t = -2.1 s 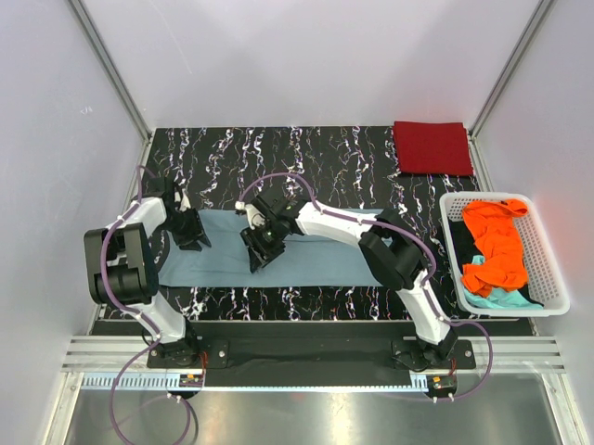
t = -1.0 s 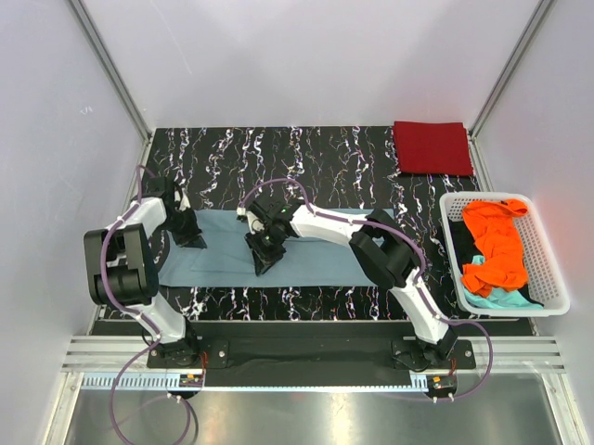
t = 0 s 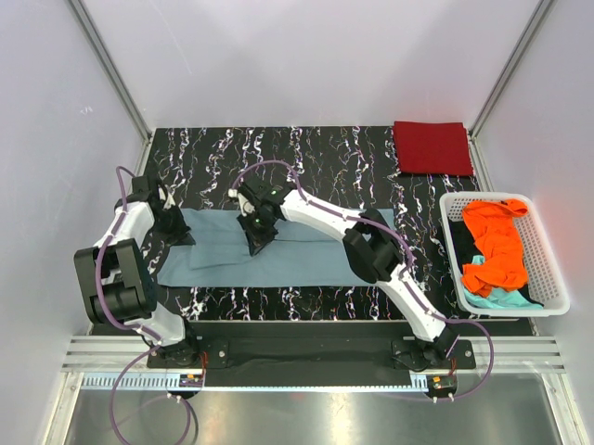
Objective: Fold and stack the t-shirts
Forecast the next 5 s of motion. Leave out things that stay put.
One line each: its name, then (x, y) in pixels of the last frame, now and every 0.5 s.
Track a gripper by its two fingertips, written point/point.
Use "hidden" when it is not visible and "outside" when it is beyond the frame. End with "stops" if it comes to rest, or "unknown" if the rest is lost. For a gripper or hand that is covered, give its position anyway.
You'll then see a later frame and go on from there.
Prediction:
grey-blue t-shirt: (282, 248) (282, 248) (282, 248) (282, 248) (282, 248) (282, 248) (282, 248) (283, 247) (284, 243) (289, 232) (285, 232)
robot's left gripper: (194, 242)/(194, 242) (193, 244)/(193, 244) (189, 241)/(189, 241) (187, 237)/(187, 237) (183, 234)/(189, 230) (204, 263)/(208, 259) (204, 248)/(212, 240) (210, 256)/(219, 247) (212, 250)/(223, 242) (229, 189)/(241, 184) (257, 169)/(269, 166)
robot's right gripper: (253, 254)/(254, 254) (255, 244)/(257, 243) (253, 246)/(261, 242) (254, 245)/(260, 244) (243, 240)/(247, 240) (244, 250)/(250, 250) (285, 244)/(306, 242) (332, 259)/(358, 253) (330, 263)/(356, 257) (301, 278)/(327, 272) (250, 279)/(275, 280)

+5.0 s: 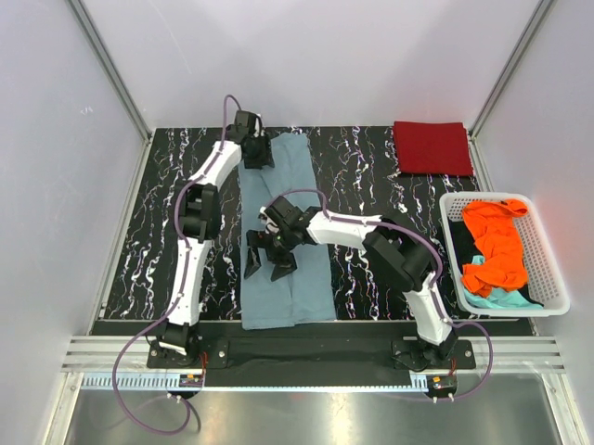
robot's left gripper: (262, 168)/(274, 166) (264, 167)/(277, 165) (226, 188)/(243, 186) (249, 197)/(263, 195) (274, 182)/(285, 179) (277, 174)/(290, 171) (237, 197)/(254, 197) (230, 272)/(246, 267) (234, 273)/(249, 267) (241, 277)/(255, 271) (249, 314)/(264, 308)
robot's right gripper: (247, 277)/(271, 279) (250, 275)/(273, 275) (305, 257)/(330, 261) (313, 267)/(338, 274) (327, 281)/(352, 291) (325, 284)/(352, 293) (322, 292)/(343, 300) (312, 308)/(328, 314) (314, 312)/(325, 316) (327, 323)/(327, 323) (345, 326)/(345, 326)

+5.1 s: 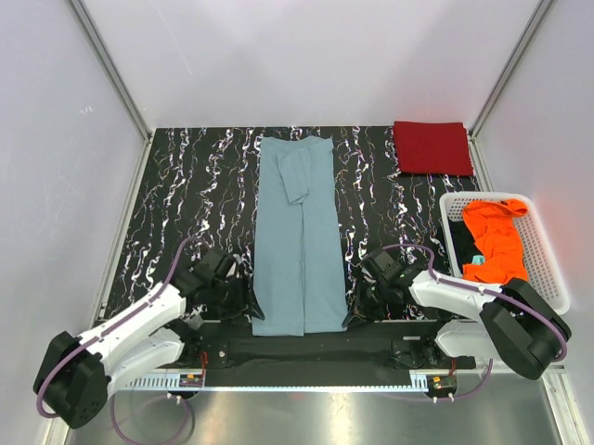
grey-blue t-shirt: (298, 237) (298, 237) (298, 237) (298, 231) (297, 213) (296, 206) (296, 200) stops
robot's left gripper: (249, 322)/(263, 316) (248, 326)/(260, 322) (251, 329)/(261, 325) (259, 327)/(259, 327) (264, 269)/(264, 269) (259, 222)/(259, 222) (261, 201)/(261, 201) (260, 202)/(263, 200) (256, 192)/(262, 189) (285, 222)/(290, 220) (285, 187)/(289, 184)
robot's right gripper: (344, 326)/(344, 326) (344, 324)/(344, 324) (344, 324)/(344, 324) (342, 321)/(342, 321) (332, 268)/(332, 268) (335, 225)/(335, 225) (333, 205)/(333, 205) (333, 198)/(339, 203) (346, 194)/(357, 202) (318, 219)/(320, 220) (308, 190)/(311, 191)

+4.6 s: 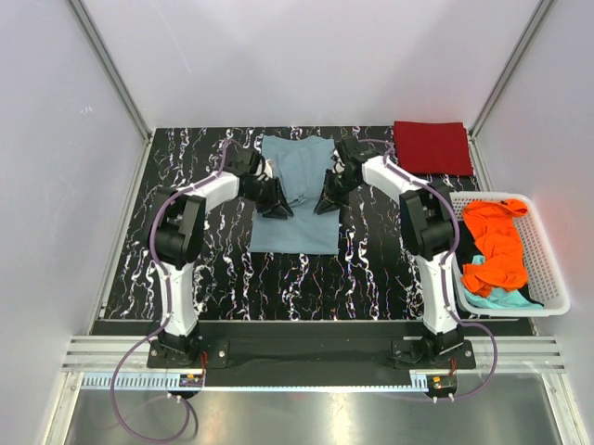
robot's left gripper: (287, 217)/(292, 214) (278, 175)/(283, 172) (262, 194)/(270, 191) (255, 192)/(263, 190) (256, 193)/(261, 192) (253, 190)/(253, 190) (251, 195)/(252, 194) (267, 236)/(267, 236) (258, 253)/(258, 253) stops
robot's right gripper: (316, 212)/(318, 213) (311, 174)/(315, 177) (332, 187)/(348, 193) (335, 192)/(347, 197) (331, 193)/(343, 198) (334, 189)/(335, 190) (339, 185)/(351, 189) (286, 239)/(292, 240) (276, 249)/(277, 250) (297, 258)/(299, 258) (325, 257)/(329, 257)

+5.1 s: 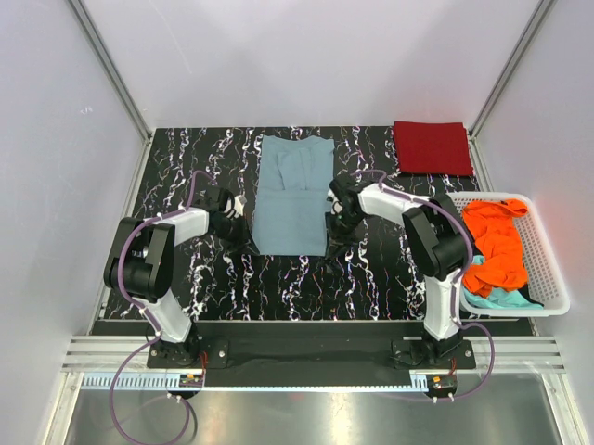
grey-blue t-shirt: (295, 197) (295, 197) (295, 197) (295, 194) (294, 192) (294, 192) (294, 192) (294, 192) (294, 192) (294, 192) (295, 213)
robot's left gripper: (258, 253)/(258, 253) (251, 250)/(255, 248) (265, 204)/(268, 203) (258, 196)/(260, 195) (241, 193)/(248, 189) (243, 268)/(249, 257) (247, 254)/(250, 245) (248, 247)/(251, 238) (250, 244)/(252, 239) (252, 242)/(252, 242) (250, 250)/(250, 250)
robot's right gripper: (327, 257)/(331, 258) (341, 249)/(355, 252) (322, 198)/(329, 202) (334, 188)/(340, 194) (355, 196)/(367, 209) (331, 245)/(342, 259) (330, 243)/(337, 256) (328, 240)/(333, 252) (327, 239)/(331, 249) (331, 246)/(331, 246) (331, 254)/(331, 254)

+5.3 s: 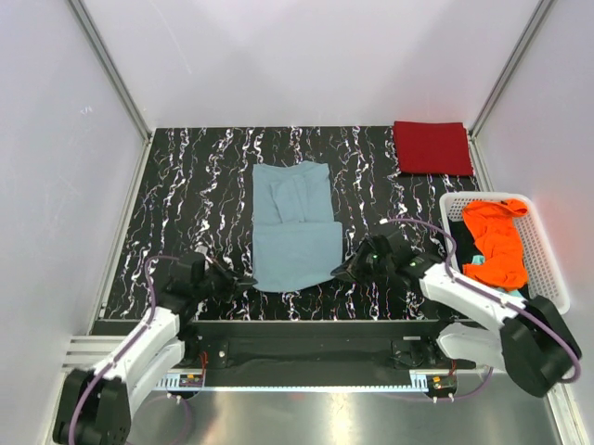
grey-blue t-shirt: (295, 228) (303, 239) (303, 242) (303, 232) (303, 221) (303, 212) (305, 207) (305, 205) (305, 205) (305, 205) (300, 211)
robot's left gripper: (254, 281)/(254, 281) (251, 285)/(251, 285) (249, 281)/(249, 281) (254, 231)/(254, 231) (260, 189)/(260, 189) (269, 164)/(269, 164) (276, 149)/(280, 144) (255, 170)/(265, 163) (264, 193)/(274, 190) (262, 219)/(285, 216) (228, 231)/(248, 217)
robot's right gripper: (333, 274)/(333, 274) (346, 302)/(346, 302) (340, 298)/(340, 298) (336, 250)/(336, 250) (344, 213)/(344, 213) (347, 199)/(347, 199) (354, 176)/(360, 187) (360, 184)/(372, 197) (355, 197)/(368, 209) (346, 182)/(357, 192) (331, 202)/(341, 211)

